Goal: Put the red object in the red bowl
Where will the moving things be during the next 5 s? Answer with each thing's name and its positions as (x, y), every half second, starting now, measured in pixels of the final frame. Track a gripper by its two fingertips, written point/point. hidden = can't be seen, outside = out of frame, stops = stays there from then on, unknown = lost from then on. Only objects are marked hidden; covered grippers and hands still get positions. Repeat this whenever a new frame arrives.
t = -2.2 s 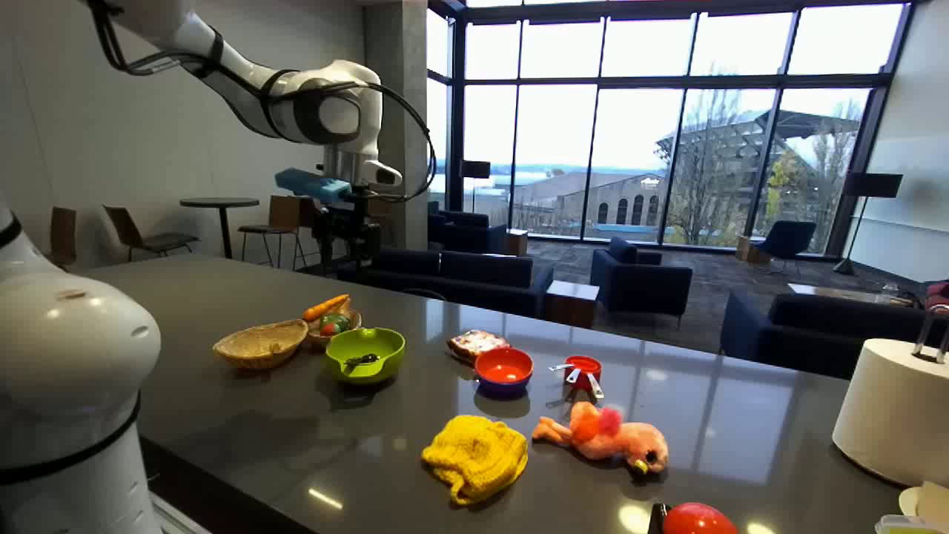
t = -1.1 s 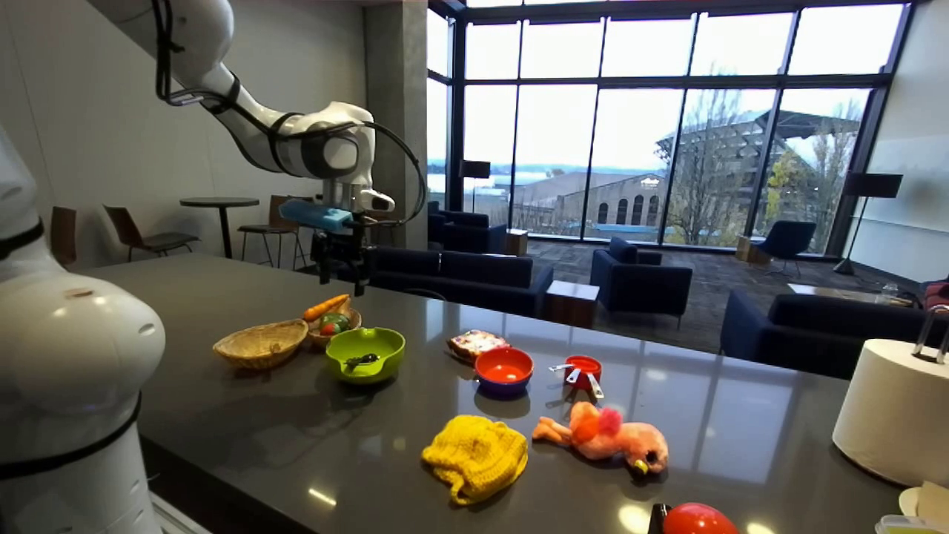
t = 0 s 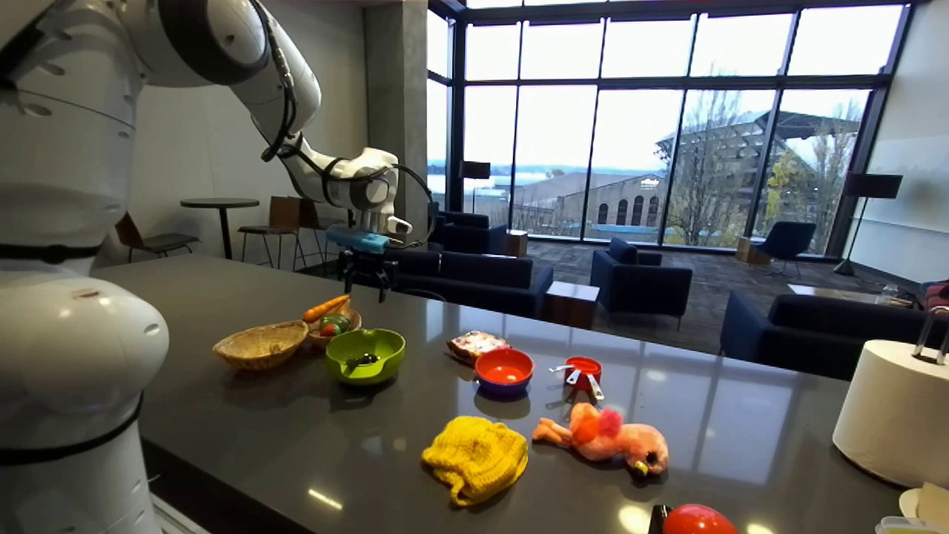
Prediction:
black robot gripper: (347, 294)/(381, 303) (354, 297)/(387, 305) (354, 303)/(386, 313) (347, 307)/(379, 317) (338, 311)/(372, 320) (330, 318)/(366, 326) (321, 325)/(360, 330) (319, 328)/(356, 332) (315, 330)/(354, 334) stops

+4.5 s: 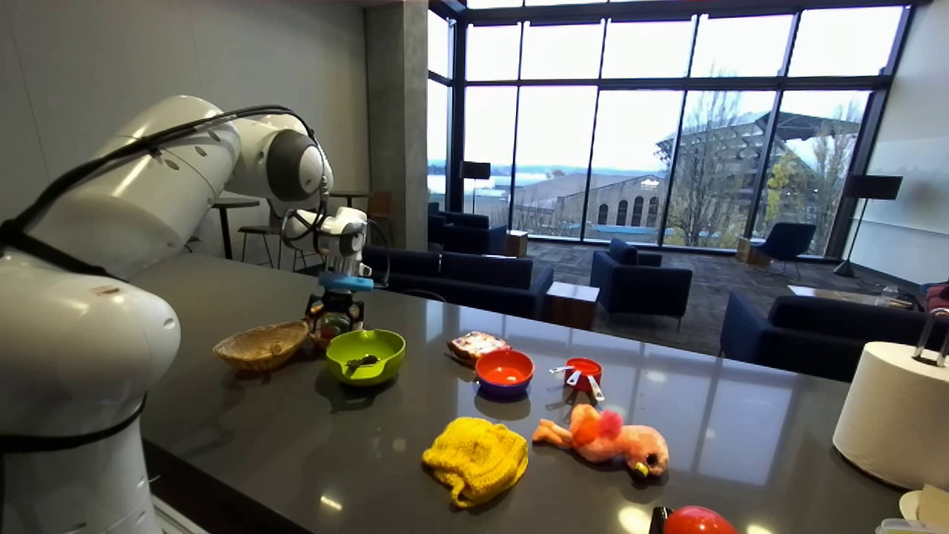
red toy strawberry: (329, 329) (329, 327) (329, 326) (336, 317) (348, 304) (361, 292) (381, 286) (399, 281) (416, 284) (431, 283) (445, 276)
black robot gripper: (313, 332)/(351, 335) (315, 330)/(346, 333) (318, 329)/(342, 332) (326, 320)/(346, 323) (339, 307)/(357, 310) (352, 295)/(370, 298) (372, 289)/(389, 293) (390, 284)/(408, 289) (407, 287)/(425, 292) (422, 286)/(440, 291) (436, 279)/(454, 283)

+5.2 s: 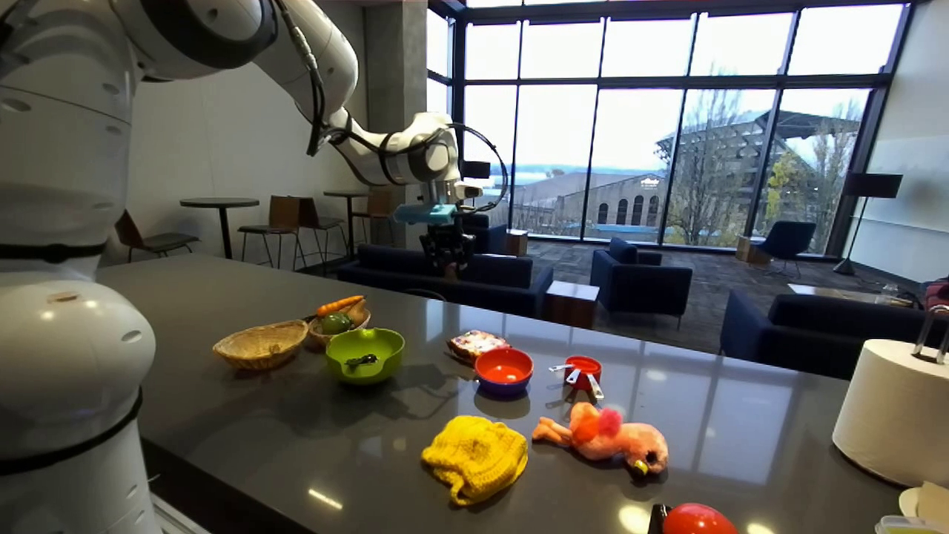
red toy strawberry: (451, 271) (457, 270) (458, 270) (458, 270) (458, 270) (458, 270) (470, 283) (484, 301) (488, 316) (492, 329) (496, 342)
black robot gripper: (442, 274)/(460, 279) (448, 273)/(466, 277) (449, 273)/(467, 277) (449, 273)/(467, 277) (449, 273)/(467, 277) (449, 273)/(467, 277) (461, 286)/(479, 291) (475, 304)/(493, 309) (479, 318)/(496, 323) (482, 331)/(500, 336) (487, 343)/(504, 349)

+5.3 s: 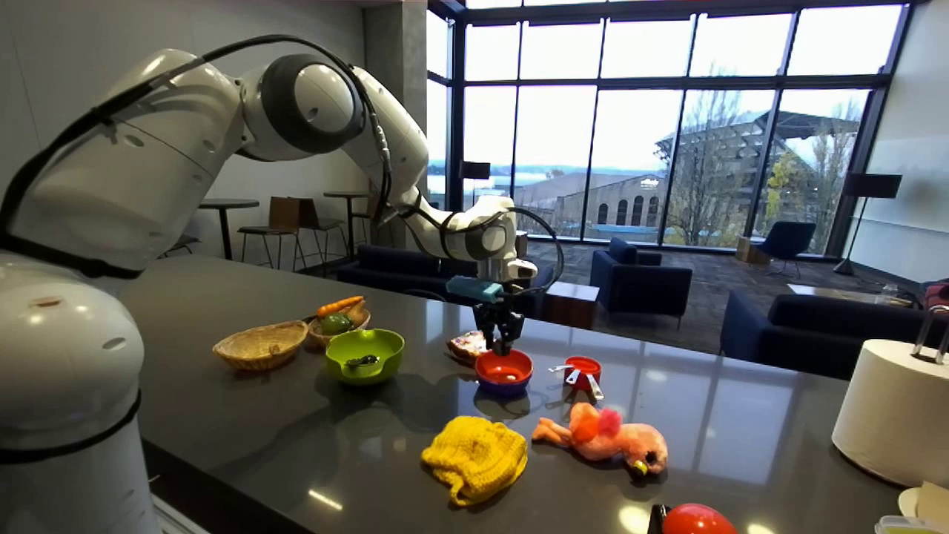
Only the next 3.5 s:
red toy strawberry: (498, 349) (501, 361) (504, 375) stops
black robot gripper: (489, 350)/(506, 356) (491, 359)/(508, 365) (489, 355)/(512, 364) (485, 340)/(515, 352) (479, 322)/(508, 333) (468, 308)/(498, 319) (447, 306)/(477, 317) (430, 307)/(461, 317)

